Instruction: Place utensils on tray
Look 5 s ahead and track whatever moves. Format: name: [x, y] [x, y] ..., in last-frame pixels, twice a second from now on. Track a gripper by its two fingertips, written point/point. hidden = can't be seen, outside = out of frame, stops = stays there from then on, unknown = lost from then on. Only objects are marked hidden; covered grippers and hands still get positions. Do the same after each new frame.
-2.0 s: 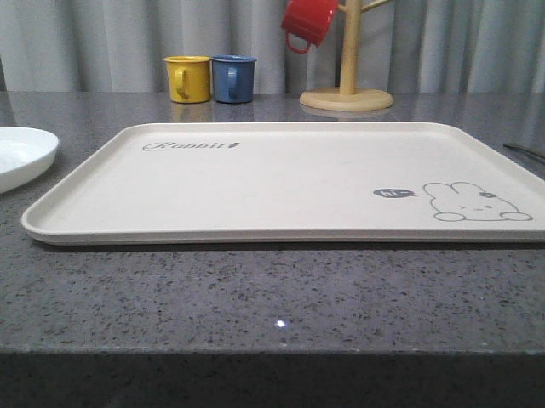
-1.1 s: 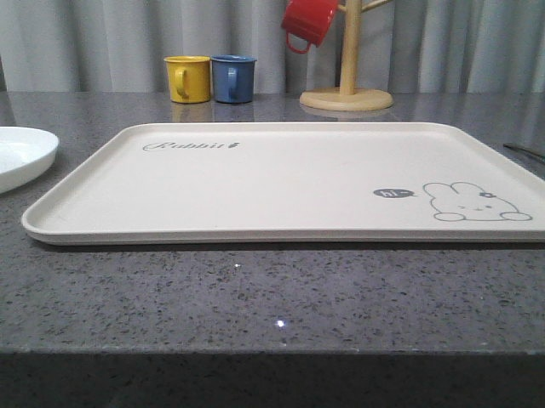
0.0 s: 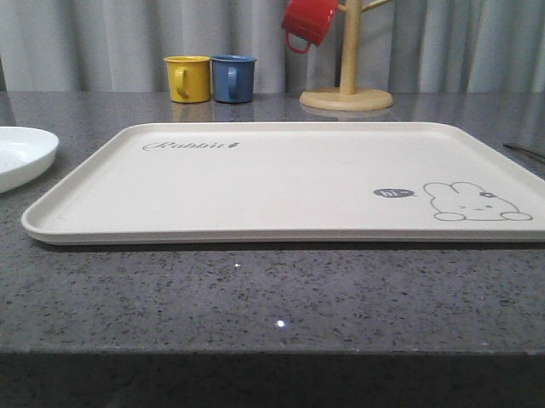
white round plate: [17, 158] [17, 158] [17, 158] [17, 158] [17, 158] [44, 120] [105, 101] [223, 143] [227, 156] [229, 163] [229, 164]
robot's left gripper: outside outside outside outside/[47, 135] [9, 167]/[38, 174] [17, 148]/[20, 148] [198, 62]/[199, 62] [301, 147]/[302, 148] [302, 174]/[304, 175] [292, 178]/[321, 188] [269, 52]/[315, 58]

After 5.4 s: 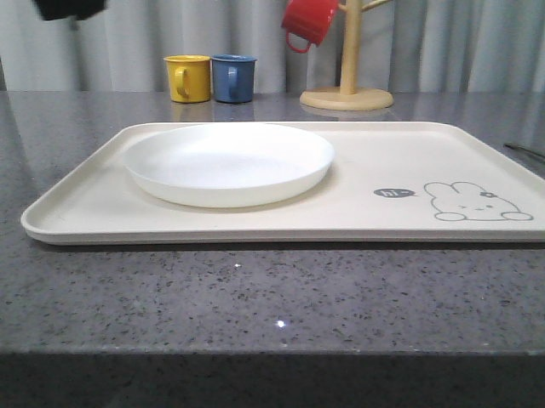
metal fork: [533, 154] [533, 154] [533, 154] [533, 154] [533, 154] [533, 154] [533, 154] [536, 152] [535, 129] [438, 105] [394, 159]
robot's right gripper: outside outside outside outside outside outside outside outside outside [436, 70]/[444, 71] [381, 150]/[389, 151]

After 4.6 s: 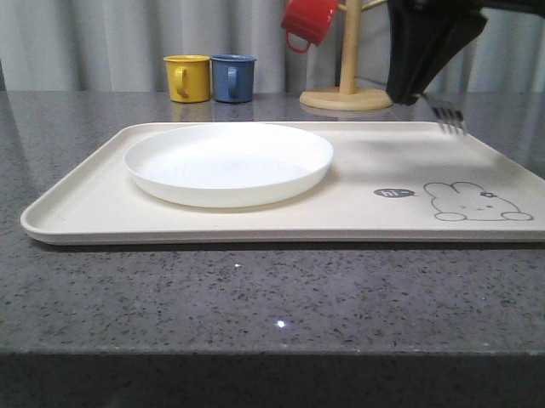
metal fork: [424, 102] [393, 161] [386, 170] [382, 175] stops
robot's right gripper: [409, 88]/[417, 88] [379, 158]/[387, 159] [359, 163]/[387, 166] [406, 73]/[458, 72] outside outside outside outside outside outside [425, 152]/[443, 153]

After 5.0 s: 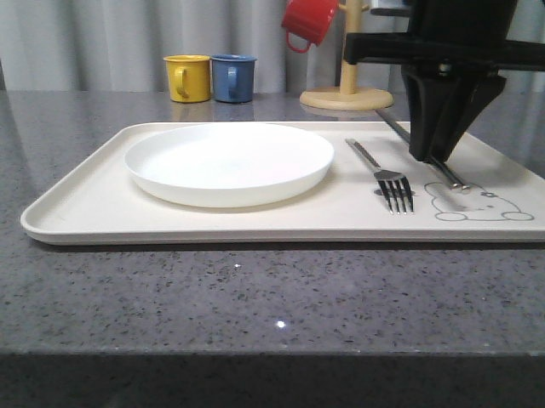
pair of metal chopsticks: [425, 153] [424, 170] [423, 177] stops
robot's right gripper: [427, 150]/[444, 151] [420, 167]/[437, 168] [420, 171]/[440, 172] [432, 68]/[457, 67] outside outside outside outside outside outside [528, 75]/[537, 75]

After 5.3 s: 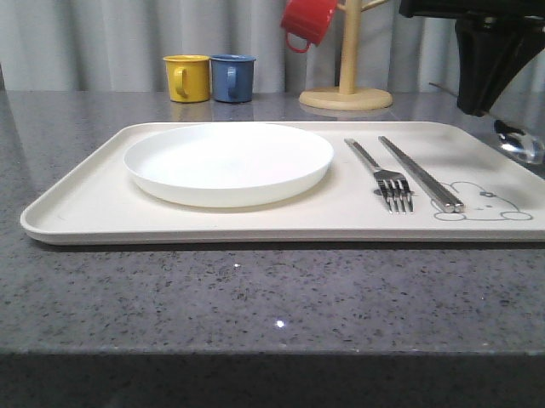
metal spoon: [500, 127] [485, 159] [479, 177] stops
robot's right gripper: [473, 105]/[482, 106] [458, 142]/[467, 142] [455, 157]/[463, 158] [446, 157]/[470, 159] [458, 31]/[482, 32] outside outside outside outside stops

